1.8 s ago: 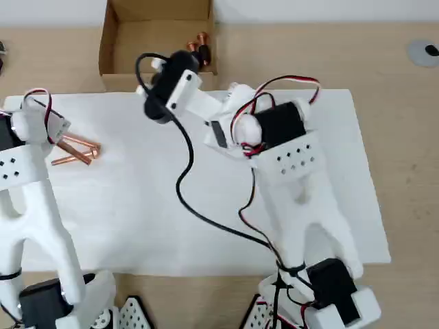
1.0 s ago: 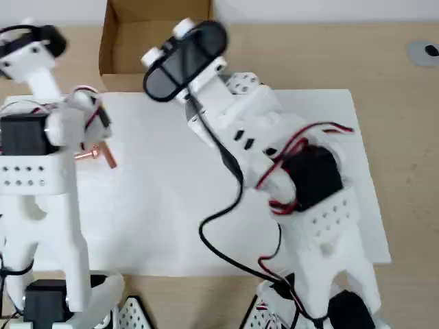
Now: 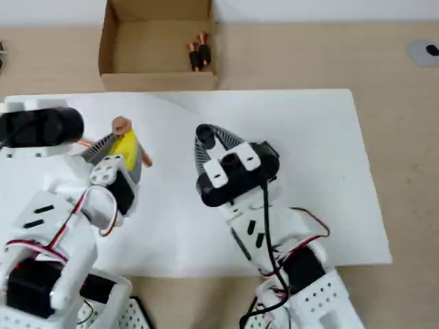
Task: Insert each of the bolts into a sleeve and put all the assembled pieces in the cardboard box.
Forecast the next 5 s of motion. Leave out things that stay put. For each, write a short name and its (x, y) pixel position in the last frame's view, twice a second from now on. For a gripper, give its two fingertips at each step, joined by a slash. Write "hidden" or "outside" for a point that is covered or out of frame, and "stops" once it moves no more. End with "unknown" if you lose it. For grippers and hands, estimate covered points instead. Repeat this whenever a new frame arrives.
copper bolt: (134, 143) (145, 133) (154, 128) (157, 137) (159, 147) (161, 148) (164, 150) (166, 151) (169, 152) (171, 154) (175, 156)
black sleeve: (206, 136) (196, 147) (186, 157) (182, 163) (178, 169) stops
left gripper: (129, 129)/(117, 133) (141, 122)/(129, 125) (150, 118)/(139, 121) (152, 128)/(140, 131) (153, 138)/(141, 142) (156, 140)/(144, 143) (160, 142)/(147, 144) (163, 144)/(151, 145) (168, 146)/(155, 146) (173, 150)/(161, 149) (180, 157)/(167, 154)
right gripper: (198, 137)/(213, 127) (188, 149)/(203, 139) (180, 159)/(194, 150) (175, 165)/(189, 155) (171, 171)/(185, 160) (171, 172)/(185, 160) stops

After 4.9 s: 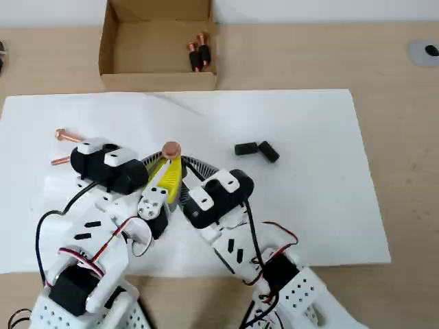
copper bolt: (174, 155) (176, 160) (178, 162) (180, 160) (179, 127) hidden hidden hidden hidden (180, 51) (180, 51)
black sleeve: (180, 169) (180, 170) (180, 170) (181, 168) (180, 136) hidden hidden hidden hidden (176, 52) (176, 52)
left gripper: (178, 154)/(166, 152) (188, 167)/(170, 163) (184, 172)/(159, 168) (159, 167)/(125, 166) (124, 165)/(88, 171) (91, 160)/(61, 177) (92, 161)/(62, 178) (92, 162)/(63, 179) (94, 165)/(65, 182) stops
right gripper: (174, 170)/(187, 158) (174, 171)/(187, 159) (174, 170)/(188, 159) (174, 168)/(188, 156) (172, 137)/(187, 126) (158, 84)/(169, 77) (159, 56)/(170, 50) (167, 48)/(178, 42) (180, 53)/(193, 45) (178, 50)/(202, 33) (184, 52)/(209, 36)

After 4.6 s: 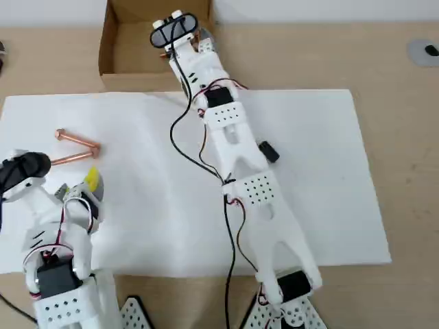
left gripper: (94, 166)/(66, 184) (92, 164)/(66, 184) (93, 167)/(67, 186) (81, 184)/(58, 202) (69, 202)/(49, 217) (74, 193)/(55, 211) (56, 160)/(36, 181) (95, 127)/(70, 147) (99, 134)/(72, 156) (99, 141)/(73, 162) (99, 142)/(73, 163)
right gripper: (178, 49)/(204, 30) (185, 52)/(210, 38) (207, 66)/(230, 51) (246, 90)/(270, 80) (285, 115)/(310, 108) (291, 152)/(316, 140) (258, 162)/(281, 143) (247, 151)/(273, 133) (249, 151)/(275, 135) (247, 146)/(272, 131) (261, 148)/(285, 135)

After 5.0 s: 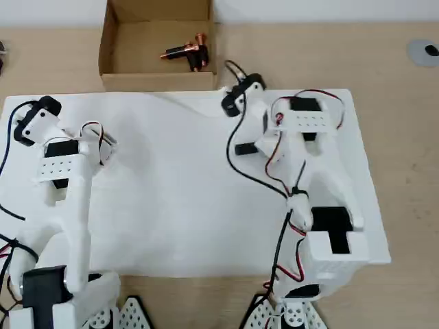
left gripper: (99, 142)/(73, 163) (99, 142)/(73, 163) (99, 142)/(73, 163) (99, 142)/(73, 163) (99, 142)/(73, 163) (99, 142)/(73, 163) (96, 143)/(73, 163) (86, 147)/(75, 164) (84, 151)/(77, 163) (82, 154)/(78, 162) (78, 172)/(71, 175)
right gripper: (261, 148)/(285, 135) (261, 156)/(285, 142) (261, 156)/(285, 143) (259, 156)/(283, 143) (259, 156)/(282, 143) (260, 150)/(283, 138) (260, 138)/(284, 132) (255, 145)/(277, 136) (257, 148)/(277, 140) stops

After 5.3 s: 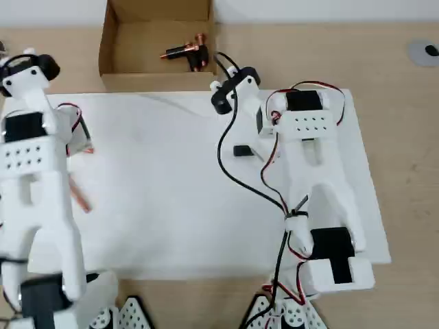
copper bolt: (75, 191) (56, 217) (52, 235) (52, 251) (51, 254) (51, 254) (51, 253) (51, 253) (51, 254) (50, 253) (47, 252)
left gripper: (68, 176)/(62, 181) (43, 209)/(40, 216) (38, 230)/(36, 238) (37, 248)/(37, 257) (44, 249)/(37, 263) (47, 247)/(37, 263) (41, 219)/(26, 249) (36, 227)/(27, 258) (32, 236)/(28, 264) (32, 246)/(30, 265) (33, 248)/(31, 261)

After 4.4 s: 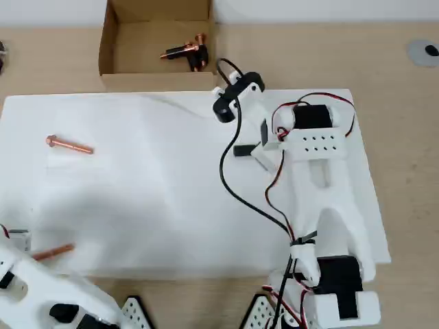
copper bolt: (50, 254) (47, 253) (45, 252) (42, 249) (32, 215) (54, 179) (84, 143) (96, 138) (118, 130) (128, 129) (122, 141)
copper bolt: (70, 145) (69, 147) (67, 149) (64, 155) stops
black sleeve: hidden hidden hidden hidden hidden hidden hidden hidden (227, 102) (218, 124) (188, 149)
left gripper: (32, 246)/(30, 265) (33, 248)/(31, 261) (34, 249)/(32, 258) (31, 244)/(28, 251) (20, 208)/(17, 216) (42, 167)/(38, 174) (73, 127)/(68, 133) (85, 123)/(80, 128) (109, 113)/(102, 118) (126, 117)/(116, 121) (124, 133)/(113, 138)
right gripper: (262, 157)/(275, 149) (262, 157)/(274, 149) (263, 158)/(274, 149) (263, 158)/(274, 149) (243, 152)/(254, 144) (215, 130)/(226, 122) (185, 104)/(196, 96) (198, 105)/(211, 97) (220, 110)/(235, 103) (211, 131)/(226, 125) (181, 155)/(196, 145)

